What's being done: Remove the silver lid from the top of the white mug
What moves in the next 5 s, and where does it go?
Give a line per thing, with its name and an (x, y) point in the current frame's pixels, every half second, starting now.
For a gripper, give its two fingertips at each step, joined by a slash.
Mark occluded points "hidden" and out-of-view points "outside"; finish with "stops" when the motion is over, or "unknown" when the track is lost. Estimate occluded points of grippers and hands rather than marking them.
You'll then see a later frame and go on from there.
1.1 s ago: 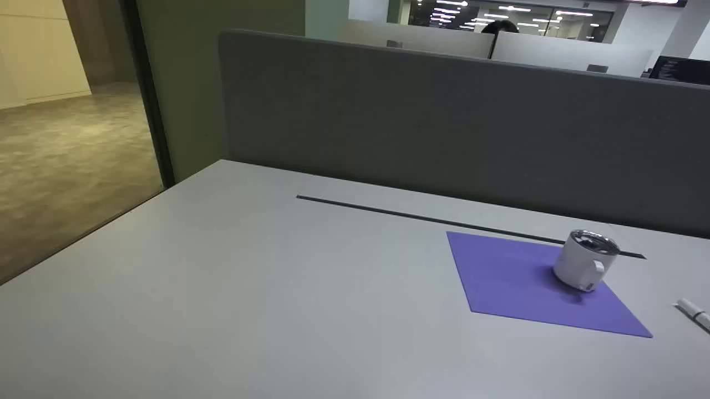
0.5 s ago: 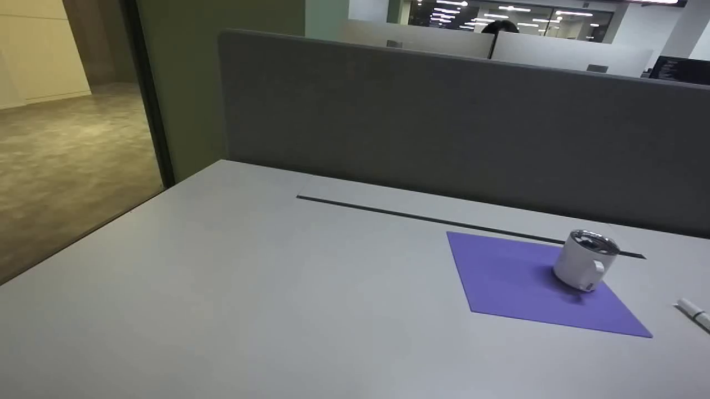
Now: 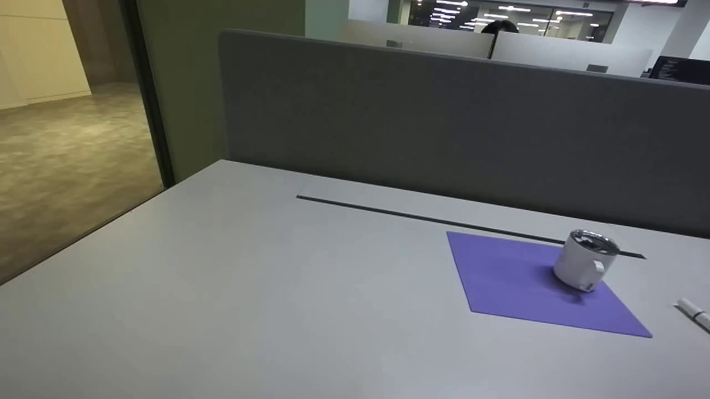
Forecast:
black robot gripper: outside outside outside outside (697, 141)/(693, 140) (676, 163)/(675, 160) (641, 192)/(641, 188) (613, 216)/(614, 213) (603, 236)/(604, 232) (596, 245)/(597, 242) (589, 246)/(591, 242)

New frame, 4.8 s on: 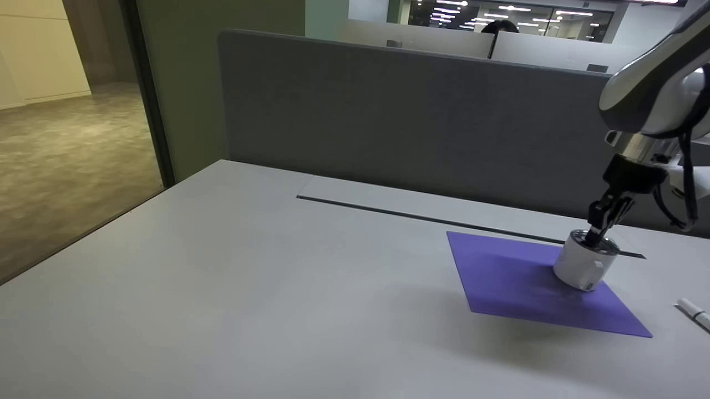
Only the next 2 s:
black robot gripper: (590, 246)/(592, 243) (586, 245)/(588, 242) (587, 245)/(589, 242) (592, 243)/(593, 240) (596, 229)/(597, 226)

